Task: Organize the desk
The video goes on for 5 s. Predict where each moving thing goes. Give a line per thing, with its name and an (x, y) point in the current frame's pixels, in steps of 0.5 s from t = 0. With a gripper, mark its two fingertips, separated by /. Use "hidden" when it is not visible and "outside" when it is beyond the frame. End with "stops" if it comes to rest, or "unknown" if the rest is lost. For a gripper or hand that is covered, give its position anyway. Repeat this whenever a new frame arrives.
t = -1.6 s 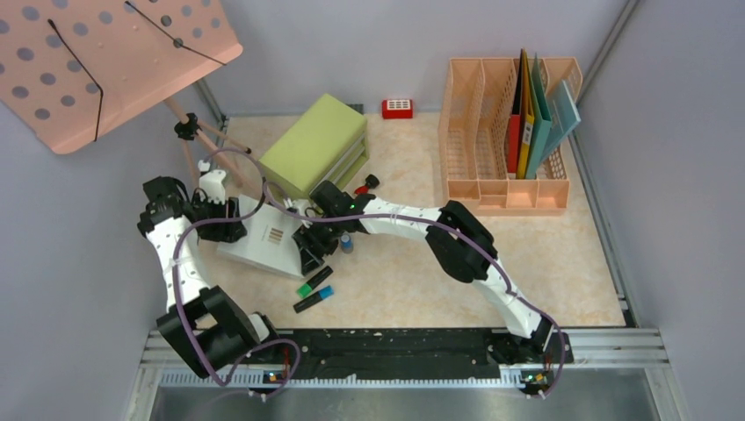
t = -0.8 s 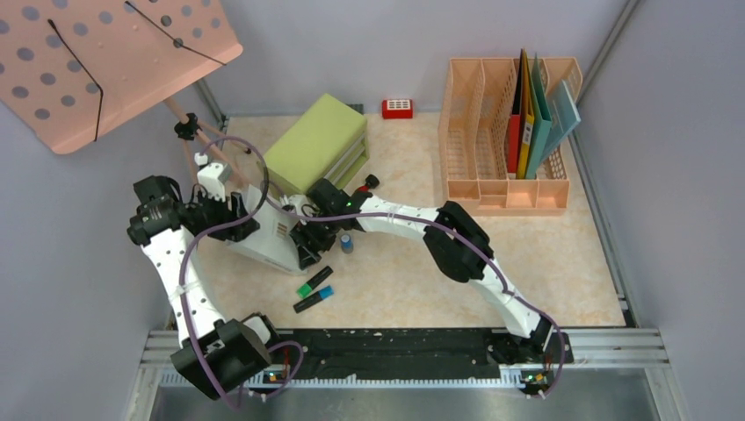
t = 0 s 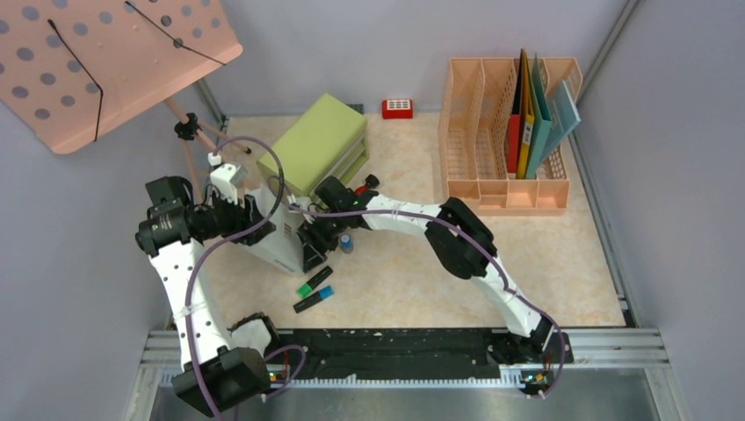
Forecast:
white book: (276, 230) (260, 243) (251, 250) (251, 250) (251, 250) (253, 250) (260, 248) (268, 238) (280, 232) (286, 231) (289, 231)
robot's left gripper: (259, 219)/(275, 226) (265, 217)/(281, 224) (216, 230)/(250, 233) (185, 250)/(220, 246) (193, 262)/(223, 255) (216, 261)/(237, 256) (217, 250)/(239, 248) (236, 229)/(260, 235) (258, 223)/(280, 230) (268, 220)/(290, 227) (277, 218)/(298, 226)

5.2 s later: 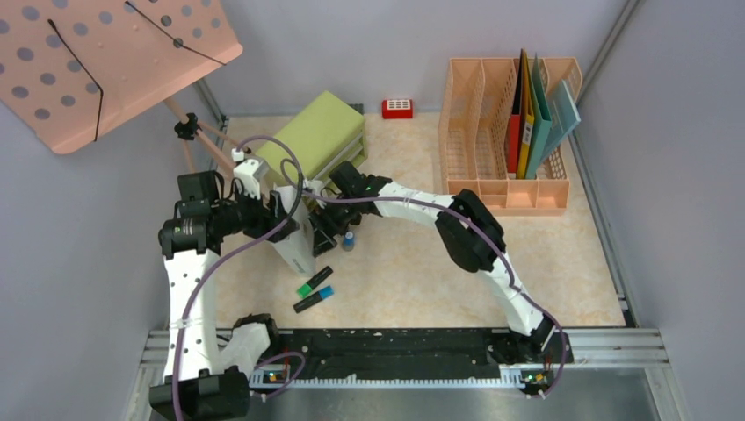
white book: (291, 230) (294, 231) (297, 231) (297, 231) (297, 231) (295, 231) (288, 232) (281, 230) (287, 212) (321, 181) (351, 130)
robot's left gripper: (278, 217)/(299, 224) (271, 209)/(296, 216) (265, 203)/(298, 206) (275, 199)/(307, 203) (280, 202)/(308, 204) (280, 205)/(305, 206) (279, 204)/(299, 205) (269, 203)/(286, 205) (269, 183)/(287, 186) (305, 154)/(320, 155) (321, 107)/(334, 104)
robot's right gripper: (314, 255)/(321, 242) (311, 240)/(318, 224) (320, 224)/(328, 209) (329, 211)/(338, 197) (342, 204)/(352, 191) (347, 196)/(358, 183) (348, 196)/(358, 184) (348, 197)/(358, 185) (363, 187)/(373, 174) (383, 166)/(394, 149) (422, 147)/(431, 143)

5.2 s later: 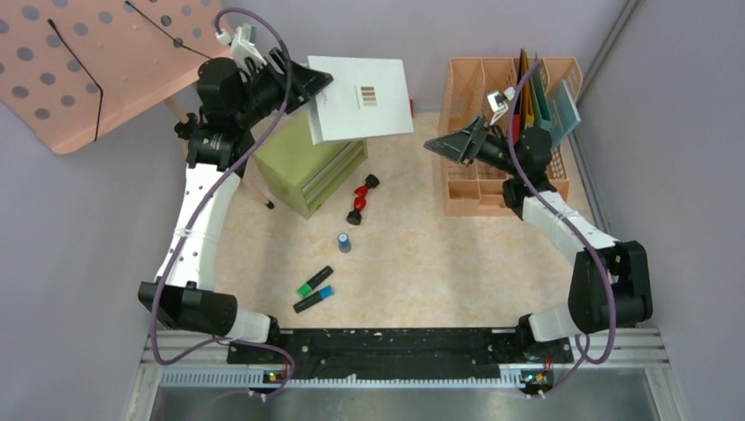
white book: (360, 99) (365, 95) (374, 105) (379, 115) (379, 124) (381, 128) (378, 116) (383, 117) (388, 123) stops
robot's left gripper: (318, 82)/(328, 75) (323, 79)/(326, 69) (340, 104)/(341, 95) (340, 109)/(342, 101) (347, 133)/(350, 126) (351, 144)/(353, 138) (344, 134)/(346, 126) (351, 133)/(353, 126) (356, 141)/(358, 135) (360, 147)/(362, 141) (352, 146)/(353, 139)
robot's right gripper: (425, 143)/(429, 143) (406, 123)/(402, 127) (401, 124)/(398, 130) (399, 125)/(398, 129) (405, 131)/(405, 134) (407, 120)/(408, 127) (405, 125)/(406, 132) (392, 130)/(391, 136) (391, 131)/(390, 138) (397, 132)/(396, 138) (393, 138)/(393, 144)

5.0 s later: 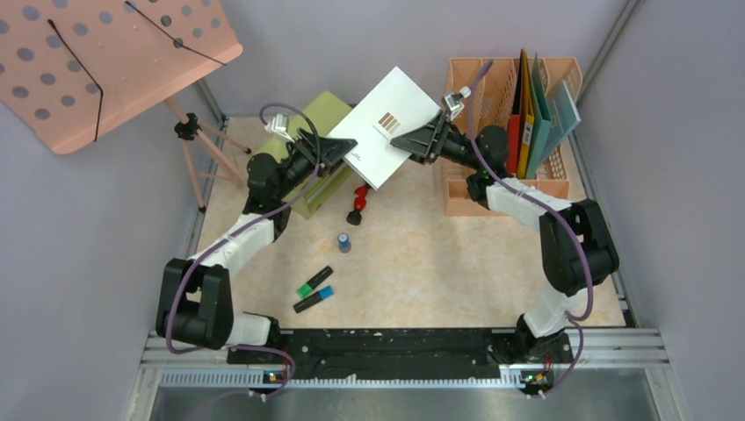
white book: (385, 128) (358, 113) (362, 102) (373, 104) (378, 107) (381, 113) (383, 119) (386, 117) (421, 90) (473, 74) (500, 95)
robot's left gripper: (352, 146)/(353, 139) (318, 131)/(318, 123) (335, 117)/(336, 109) (343, 122)/(344, 113) (347, 127)/(348, 119) (353, 139)/(355, 131) (356, 143)/(357, 136) (356, 143)/(358, 136) (351, 158)/(360, 143) (329, 149)/(345, 139) (325, 158)/(345, 150)
robot's right gripper: (393, 139)/(393, 145) (416, 124)/(418, 130) (405, 116)/(405, 122) (394, 120)/(393, 126) (392, 121)/(392, 126) (399, 119)/(399, 125) (401, 117)/(401, 123) (403, 117)/(402, 122) (435, 96)/(437, 99) (475, 81)/(486, 79) (505, 106)/(521, 105)

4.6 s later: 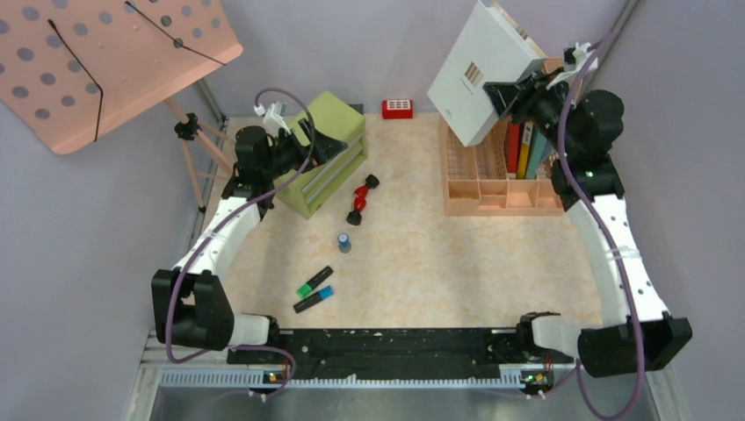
white book: (484, 72) (504, 100) (487, 112) (467, 114) (463, 124) (461, 134) stops
robot's left gripper: (328, 152)/(345, 143) (325, 158)/(345, 150) (326, 156)/(345, 149) (325, 154)/(344, 147) (324, 151)/(343, 144) (325, 152)/(344, 145) (325, 154)/(344, 147) (322, 154)/(343, 150) (290, 145)/(321, 145) (256, 147)/(292, 145) (251, 152)/(284, 143)
robot's right gripper: (488, 82)/(502, 80) (505, 108)/(521, 108) (482, 116)/(498, 114) (461, 111)/(476, 109) (457, 133)/(471, 131) (456, 142)/(470, 140) (456, 138)/(470, 136) (445, 140)/(478, 136) (446, 134)/(481, 124) (410, 139)/(441, 117) (361, 130)/(385, 109)

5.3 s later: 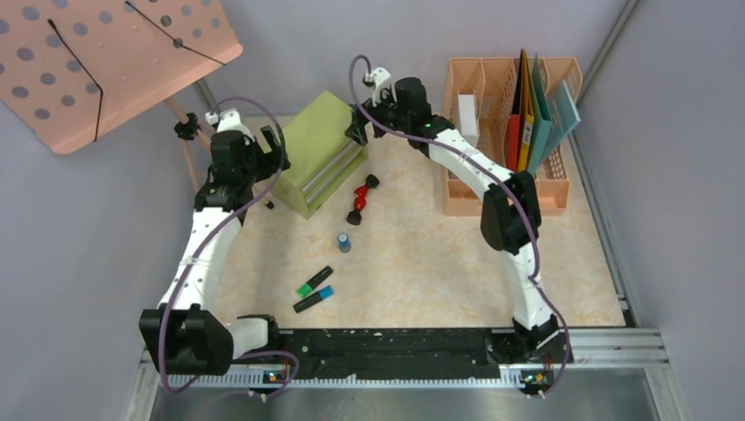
green drawer box: (312, 152) (314, 152) (314, 152) (313, 155) (315, 158) (318, 161) (322, 163) (332, 163) (342, 162) (348, 162) (348, 162)
red and black stamp: (367, 186) (367, 186) (367, 186) (367, 186) (367, 186) (369, 187) (371, 188) (374, 190) (377, 193) stops
robot's left gripper: (253, 165)/(284, 153) (262, 176)/(292, 163) (269, 178)/(298, 165) (275, 180)/(304, 169) (276, 181)/(304, 170) (279, 181)/(309, 171) (282, 184)/(312, 175) (290, 186)/(320, 178) (312, 191)/(340, 187) (309, 189)/(338, 186) (293, 163)/(326, 162)
robot's right gripper: (346, 133)/(367, 116) (355, 137)/(369, 124) (352, 138)/(362, 122) (352, 147)/(360, 128) (358, 157)/(366, 138) (364, 163)/(374, 144) (364, 163)/(376, 145) (366, 158)/(383, 142) (378, 149)/(400, 137) (385, 173)/(404, 167) (377, 176)/(387, 176)

